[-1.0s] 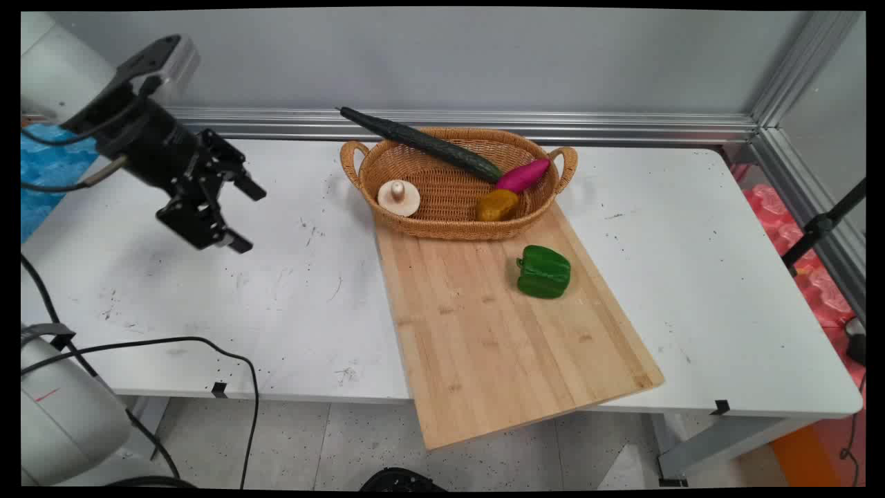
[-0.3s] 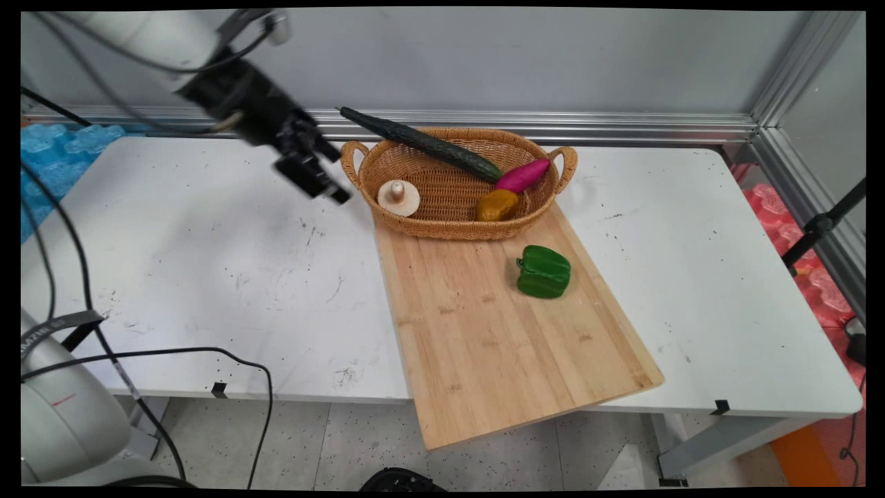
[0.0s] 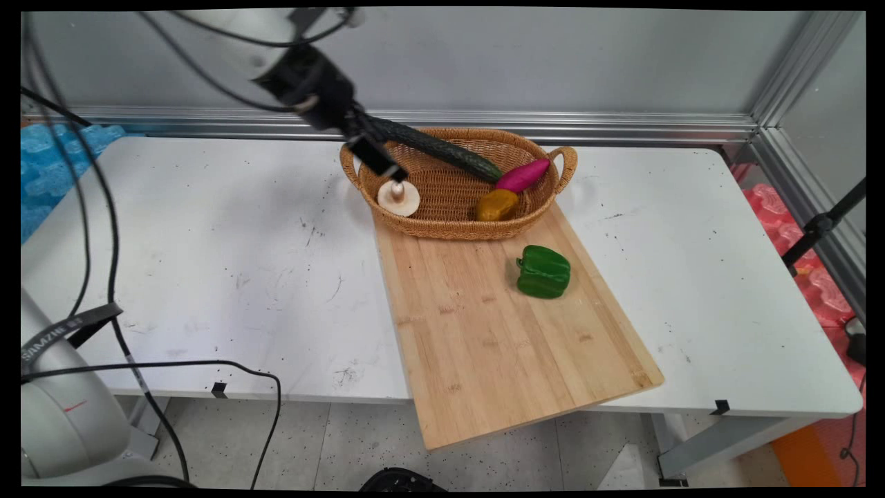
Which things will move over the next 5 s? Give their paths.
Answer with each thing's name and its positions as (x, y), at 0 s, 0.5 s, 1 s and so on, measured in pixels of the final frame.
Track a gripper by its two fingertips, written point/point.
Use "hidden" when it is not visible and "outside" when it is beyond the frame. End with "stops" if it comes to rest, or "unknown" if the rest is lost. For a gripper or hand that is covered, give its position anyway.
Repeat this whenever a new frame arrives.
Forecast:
yellow-brown potato: (496, 206) (496, 206) (496, 206) (495, 206) (493, 206) (492, 202) (491, 188) (489, 163) (467, 171) (437, 204) (434, 240)
black robot gripper: (404, 177)/(383, 140) (463, 167)/(440, 137) (495, 181)/(473, 154) (509, 200)/(484, 178) (510, 213)/(486, 194) (506, 211)/(485, 194) (503, 195)/(483, 178) (497, 171)/(480, 152) (476, 182)/(461, 160) (443, 217)/(431, 193) (438, 255)/(428, 230)

